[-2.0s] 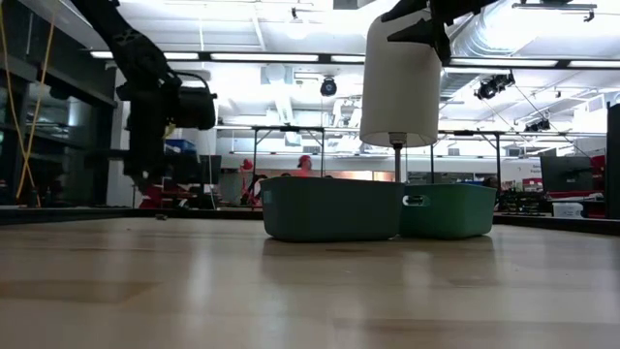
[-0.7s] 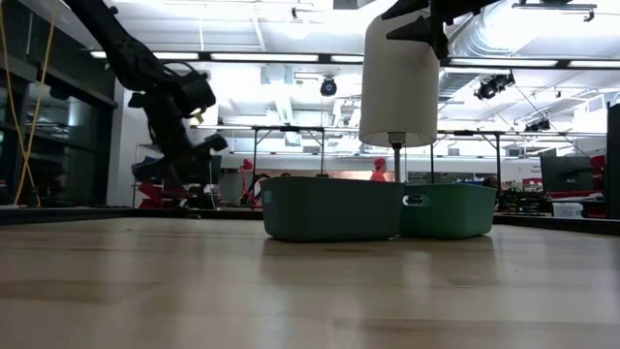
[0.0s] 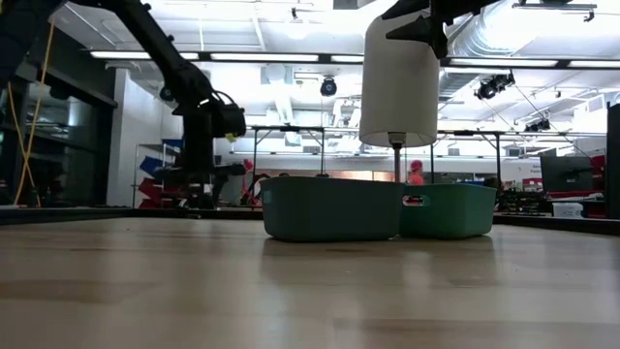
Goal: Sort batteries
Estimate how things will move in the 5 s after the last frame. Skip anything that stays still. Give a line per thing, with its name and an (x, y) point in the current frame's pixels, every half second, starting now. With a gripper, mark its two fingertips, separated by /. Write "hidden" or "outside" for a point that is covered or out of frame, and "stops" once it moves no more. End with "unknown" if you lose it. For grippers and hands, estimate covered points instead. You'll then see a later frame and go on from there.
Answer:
small battery: (194, 216) (194, 216) (194, 216) (192, 216) (208, 203) (227, 188) hidden hidden hidden hidden hidden
robot's left gripper: (195, 209)/(213, 207) (184, 211)/(202, 209) (184, 221)/(201, 219) (190, 222)/(193, 222) (204, 205)/(204, 205) (271, 169)/(271, 169) (322, 129)/(321, 128) (337, 111)/(338, 105) (278, 134)/(278, 133) (208, 137)/(208, 137) (215, 132)/(215, 132)
robot's right gripper: (381, 21)/(385, 38) (382, 22)/(386, 39) (382, 23)/(386, 39) (383, 25)/(387, 41) (382, 22)/(386, 39) (390, 2)/(394, 21) outside/(395, 17) outside/(394, 9) (402, 8)/(405, 30) (437, 106)/(437, 107) (403, 203)/(403, 203)

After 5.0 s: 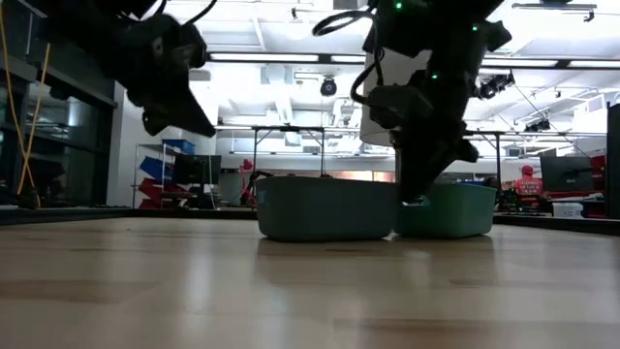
gray plastic bin: (327, 208) (274, 207) (274, 207) (267, 207) (250, 207) (238, 207) (238, 207) (238, 207) (236, 207) (232, 207) (228, 207)
robot's left gripper: (214, 133)/(214, 133) (181, 149)/(181, 149) (159, 185)/(159, 185) (195, 226)/(195, 226) (189, 212)/(189, 212) (194, 202)/(194, 202) (132, 180)/(132, 180) (130, 221)/(130, 221) (155, 228)/(155, 228) (193, 215)/(193, 215) (164, 198)/(164, 198)
robot's right gripper: (406, 203)/(406, 203) (337, 168)/(337, 168) (352, 164)/(352, 164) (347, 201)/(347, 201) (330, 189)/(330, 189) (312, 182)/(312, 182) (311, 182)/(311, 182) (307, 175)/(307, 175) (322, 208)/(322, 208) (308, 202)/(308, 202) (305, 197)/(305, 197)

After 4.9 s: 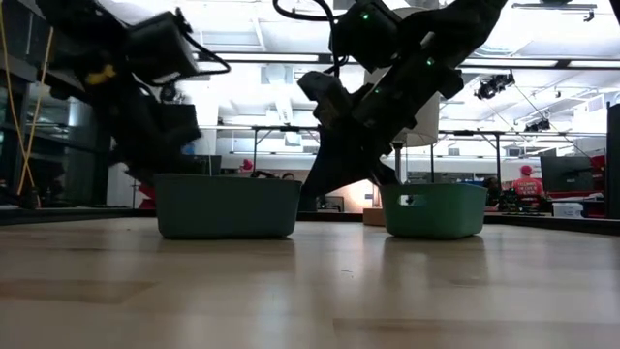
green plastic bin: (433, 210) (433, 210) (433, 210) (433, 210) (433, 210) (438, 210) (438, 210) (427, 210) (408, 210) (394, 210) (378, 210)
robot's left gripper: (181, 204)/(181, 204) (125, 201)/(125, 201) (158, 233)/(158, 233) (177, 231)/(177, 231) (161, 223)/(161, 223) (153, 224)/(153, 224) (153, 224)/(153, 224) (153, 224)/(153, 224) (153, 224)/(153, 224) (151, 225)/(151, 225) (145, 229)/(145, 229)
robot's right gripper: (305, 198)/(305, 198) (304, 195)/(304, 195) (303, 195)/(303, 195) (303, 195)/(303, 195) (396, 174)/(396, 174) (459, 185)/(459, 185) (459, 190)/(459, 190) (468, 204)/(468, 204) (450, 195)/(450, 195) (467, 193)/(467, 193) (443, 211)/(443, 211)

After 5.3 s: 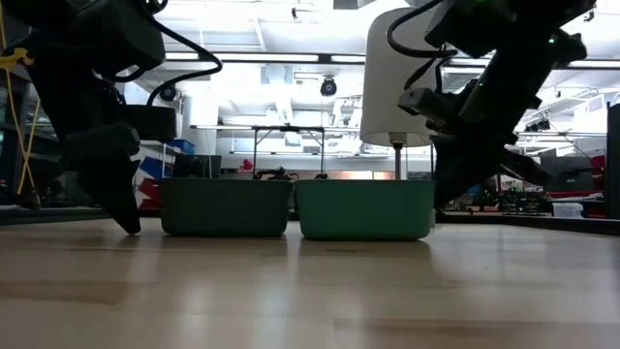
robot's left gripper: (135, 232)/(135, 232) (135, 219)/(135, 219) (166, 58)/(166, 58) (168, 56)/(168, 56) (170, 84)/(170, 84) (168, 82)/(168, 82) (158, 78)/(158, 78) (153, 72)/(153, 72) stops
robot's right gripper: (431, 208)/(431, 208) (422, 202)/(422, 202) (468, 111)/(468, 111) (481, 89)/(481, 89) (440, 96)/(440, 96) (466, 172)/(466, 172) (484, 105)/(484, 105) (480, 90)/(480, 90) stops

